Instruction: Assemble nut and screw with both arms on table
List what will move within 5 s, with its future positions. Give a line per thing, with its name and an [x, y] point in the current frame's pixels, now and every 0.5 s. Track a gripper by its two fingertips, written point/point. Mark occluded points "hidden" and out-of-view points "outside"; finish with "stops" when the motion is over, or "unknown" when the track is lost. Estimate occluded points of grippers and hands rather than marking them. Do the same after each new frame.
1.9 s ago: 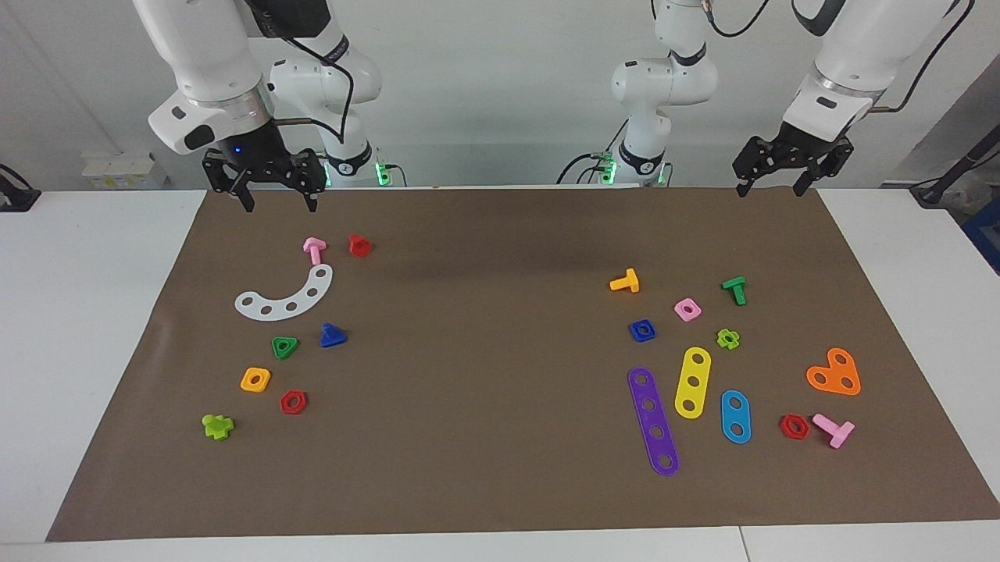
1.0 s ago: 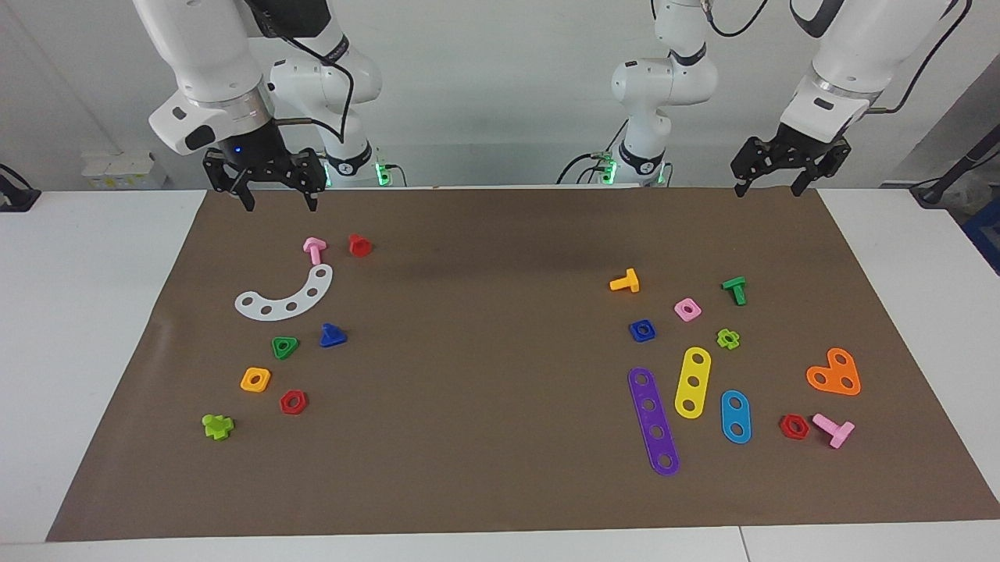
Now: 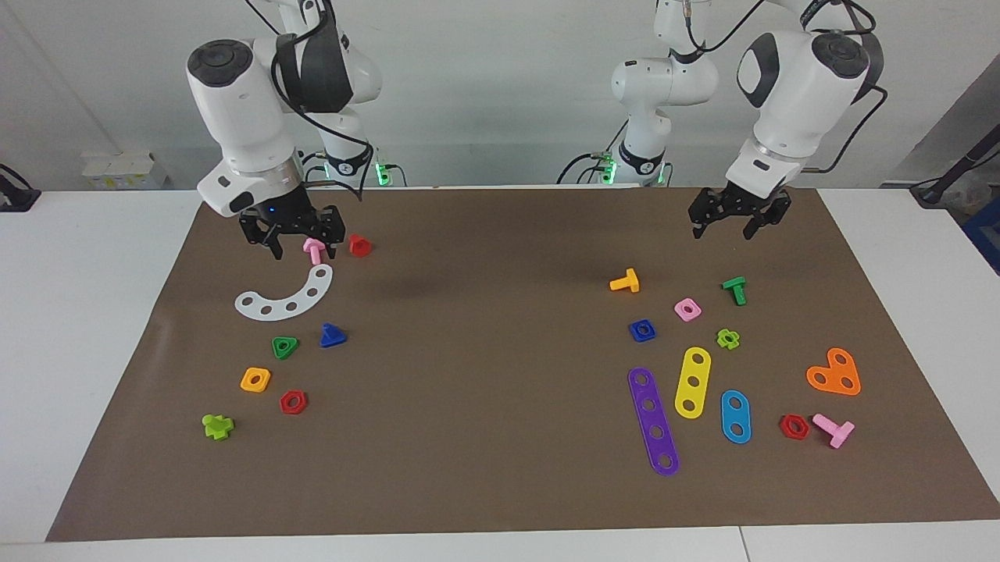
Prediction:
blue triangular-head screw: [333, 336] [333, 336] [333, 336] [333, 336] [333, 336] [333, 336] [333, 336] [333, 336] [335, 337] [365, 331] [436, 314]
blue square nut: [642, 331] [642, 331] [642, 331] [642, 331] [642, 331] [642, 331] [642, 331] [644, 330] [641, 329] [629, 329] [606, 326]
robot's left gripper: [700, 235]/[747, 235] [662, 269]/[704, 264] [657, 299]/[692, 288] [647, 314]/[680, 303] [632, 332]/[663, 323] [627, 332]/[655, 325] [629, 329]/[651, 323] [632, 326]/[650, 321] [632, 327]/[650, 322] [617, 325]/[635, 321] [594, 322]/[613, 319]
robot's right gripper: [281, 256]/[330, 255] [291, 280]/[337, 278] [302, 311]/[345, 308] [309, 329]/[348, 325] [308, 329]/[345, 326] [310, 332]/[342, 328] [311, 334]/[341, 331] [316, 335]/[336, 332] [322, 334]/[331, 333] [357, 329]/[366, 328] [427, 312]/[435, 312]

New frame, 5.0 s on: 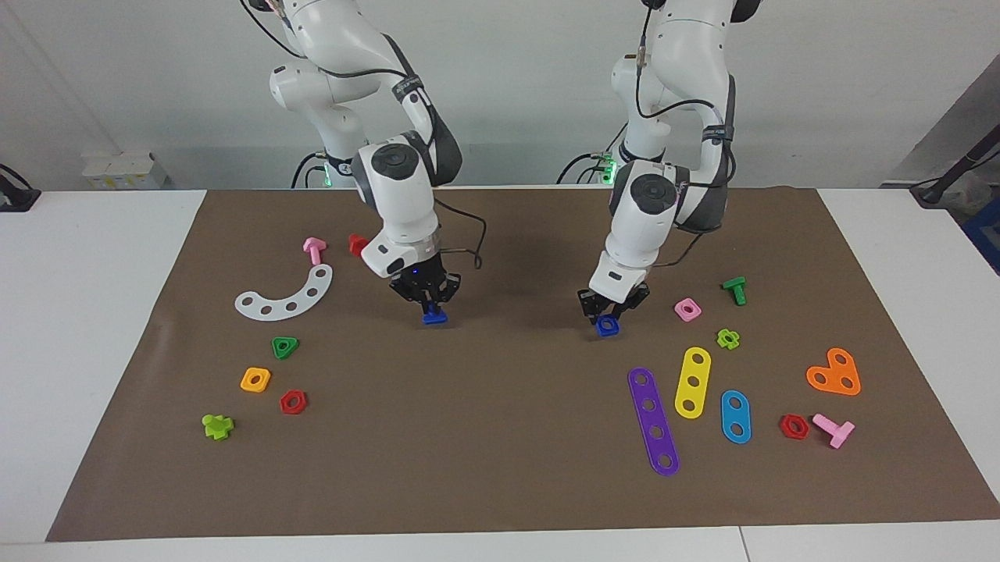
blue triangular-head screw: [434, 314] [476, 309] [495, 312] stops
blue square nut: [606, 326] [589, 323] [570, 320] [547, 313] [516, 302] [501, 306] stops
robot's left gripper: [595, 322]/[614, 319] [577, 319]/[596, 316] [557, 318]/[577, 314] [536, 313]/[556, 309] [503, 299]/[523, 296] [488, 302]/[508, 300] stops
robot's right gripper: [425, 312]/[434, 312] [472, 306]/[481, 306] [483, 307]/[500, 308] [453, 310]/[494, 314] [381, 299]/[427, 302] [310, 265]/[361, 265] [283, 236]/[336, 236] [271, 220]/[326, 220] [272, 216]/[327, 216] [274, 207]/[329, 207] [273, 206]/[329, 206]

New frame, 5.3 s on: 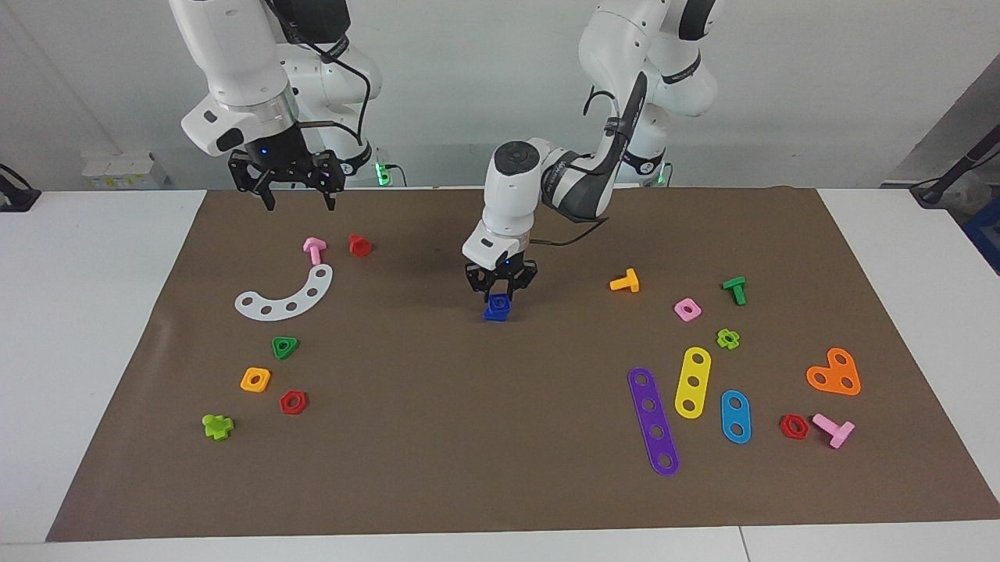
robot's left gripper: [486, 301]/[506, 299] [485, 293]/[505, 291] [478, 299]/[497, 297] [484, 303]/[503, 300] [486, 303]/[505, 300] [477, 301]/[516, 296] [485, 300]/[526, 294] [533, 283]/[577, 282] [598, 260]/[642, 262] [647, 248]/[690, 250] [688, 235]/[729, 234]

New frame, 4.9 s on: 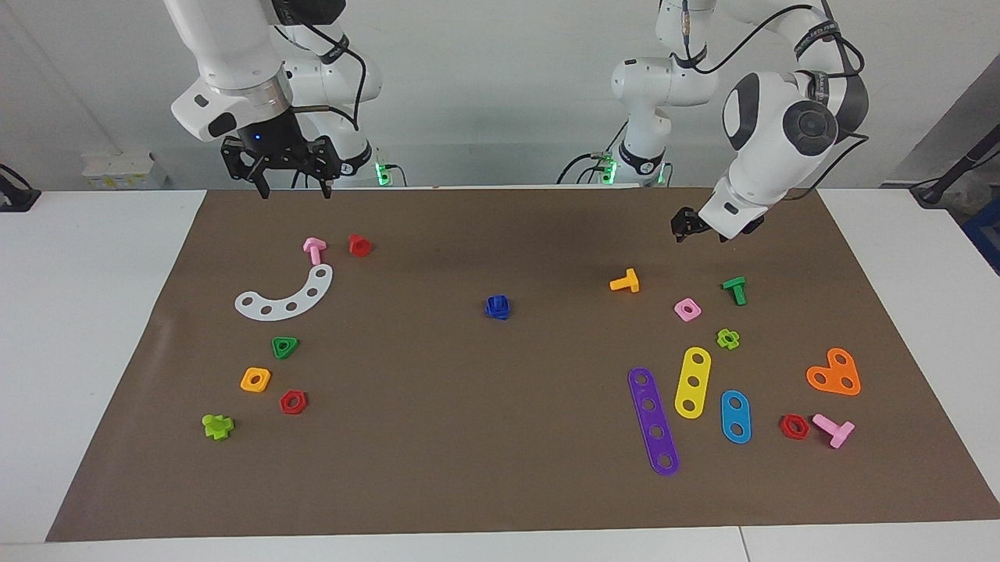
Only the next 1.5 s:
robot's left gripper: [682, 238]/[723, 237] [709, 223]/[752, 221] [724, 212]/[774, 210] [735, 204]/[786, 202]

